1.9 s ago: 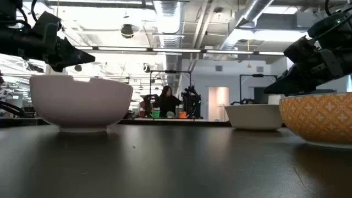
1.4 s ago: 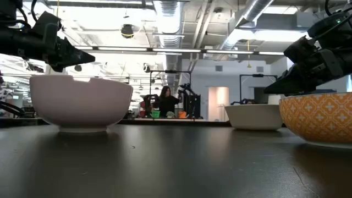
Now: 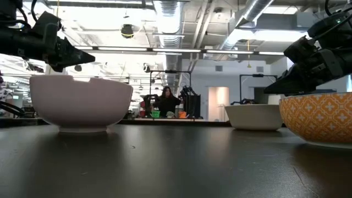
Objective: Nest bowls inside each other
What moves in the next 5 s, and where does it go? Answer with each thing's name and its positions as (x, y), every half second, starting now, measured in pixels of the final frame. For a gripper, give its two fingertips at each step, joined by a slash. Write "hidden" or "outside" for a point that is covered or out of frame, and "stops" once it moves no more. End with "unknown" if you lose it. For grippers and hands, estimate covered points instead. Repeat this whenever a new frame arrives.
pale pink bowl: hidden hidden hidden hidden hidden hidden hidden hidden hidden (114, 88) (138, 66)
left gripper: (95, 57)/(95, 60) (95, 57)/(95, 60) (95, 56)/(95, 58) (95, 51)/(94, 53) (91, 59)/(89, 61) (92, 66)/(87, 68) (98, 69)/(89, 71) (99, 68)/(90, 72) (100, 68)/(92, 73) (101, 67)/(94, 74) (93, 55)/(84, 59)
right gripper: (263, 90)/(264, 92) (263, 91)/(263, 93) (257, 82)/(258, 84) (235, 45)/(236, 48) (177, 54)/(181, 60) (130, 70)/(140, 79) (112, 92)/(125, 101) (112, 106)/(123, 115) (122, 103)/(127, 109) (138, 91)/(139, 95) (160, 63)/(162, 67)

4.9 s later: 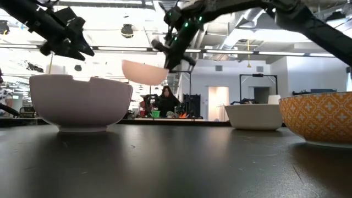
pale pink bowl: (145, 73) (110, 39) (90, 51) (83, 81) (82, 92) (83, 96) (80, 94) (78, 94) stops
left gripper: (94, 55)/(85, 60) (89, 54)/(79, 58) (88, 54)/(77, 57) (89, 54)/(78, 58) (89, 54)/(78, 58) (89, 54)/(78, 58) (89, 54)/(78, 58) (88, 55)/(77, 59) (88, 57)/(77, 62) (89, 59)/(78, 64) (89, 62)/(78, 67)
right gripper: (164, 68)/(166, 72) (142, 41)/(147, 46) (127, 51)/(133, 58) (119, 72)/(125, 75) (111, 67)/(118, 72) (107, 59)/(113, 66) (115, 74)/(117, 77) (117, 76)/(119, 80) (129, 74)/(131, 77) (148, 74)/(150, 76) (167, 73)/(170, 75)

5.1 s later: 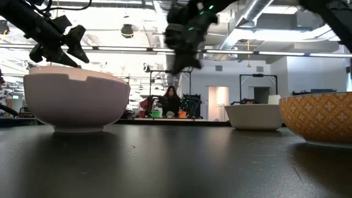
off-white shallow bowl: (255, 117) (255, 117) (255, 117) (241, 107) (199, 82) (132, 52) (66, 21) (68, 50) (78, 62) (80, 80) (80, 81)
left gripper: (89, 62)/(79, 68) (89, 62)/(79, 68) (89, 62)/(79, 68) (89, 62)/(79, 68) (89, 60)/(78, 65) (86, 48)/(76, 53) (84, 36)/(74, 40) (91, 47)/(80, 51) (91, 50)/(80, 54) stops
right gripper: (171, 73)/(174, 75) (208, 88)/(211, 90) (244, 102)/(247, 104) (256, 102)/(259, 105) (224, 80)/(227, 84) (163, 61)/(164, 67) (102, 42)/(101, 49) (107, 64)/(108, 71) (116, 72)/(119, 78) (111, 68)/(122, 79) (108, 60)/(119, 72)

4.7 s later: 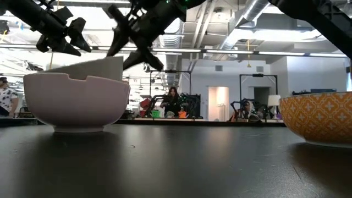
off-white shallow bowl: (80, 79) (79, 82) (78, 86) stops
orange patterned bowl: (329, 119) (329, 119) (329, 119) (329, 119) (329, 119) (329, 119) (329, 119) (329, 119) (329, 119) (303, 108) (229, 77)
left gripper: (91, 52)/(81, 55) (90, 53)/(80, 57) (90, 54)/(79, 59) (90, 54)/(79, 59) (90, 55)/(80, 60) (89, 56)/(79, 61) (89, 56)/(79, 61) (101, 61)/(92, 66) (113, 64)/(104, 70) (122, 40)/(119, 51) (135, 21)/(134, 36)
right gripper: (106, 56)/(119, 71) (110, 63)/(118, 73) (113, 69)/(118, 74) (118, 75)/(120, 77) (137, 72)/(139, 75) (202, 53)/(205, 53) (269, 56)/(271, 56) (305, 76)/(298, 70) (340, 100)/(325, 88) (313, 101)/(307, 98) (240, 71)/(242, 75)

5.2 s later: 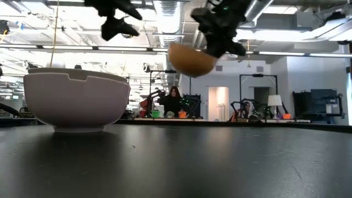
orange patterned bowl: (191, 61) (180, 65) (169, 70) (151, 64) (122, 44) (96, 31) hidden hidden hidden hidden hidden
left gripper: (141, 19)/(139, 35) (145, 38)/(141, 48) (148, 57)/(143, 62) (141, 59)/(137, 62) (121, 37)/(118, 41) (99, 23)/(98, 28) (85, 54)/(84, 59) (76, 83)/(76, 86) (74, 82)/(75, 85) (72, 80)/(73, 82) (72, 72)/(74, 73)
right gripper: (207, 57)/(212, 62) (196, 60)/(202, 65) (185, 64)/(191, 68) (183, 56)/(190, 63) (193, 34)/(200, 45) (201, 17)/(208, 31) (200, 27)/(207, 40) (199, 36)/(207, 48) stops

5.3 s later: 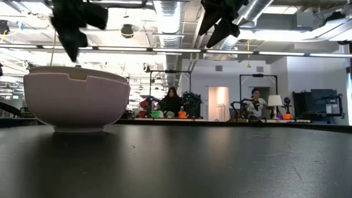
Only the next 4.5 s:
translucent teal bowl: hidden hidden hidden hidden hidden (77, 29) (86, 71) (83, 79) hidden hidden
left gripper: (74, 62)/(75, 59) outside outside outside outside (62, 34)/(64, 38) (82, 70)/(83, 73) (82, 76)/(83, 79) (93, 48)/(94, 48) (104, 19)/(106, 18)
right gripper: (199, 35)/(206, 47) (199, 29)/(206, 44) (200, 31)/(207, 45) (200, 31)/(207, 46) (200, 32)/(207, 46) (195, 29)/(203, 43) (194, 25)/(202, 41) stops

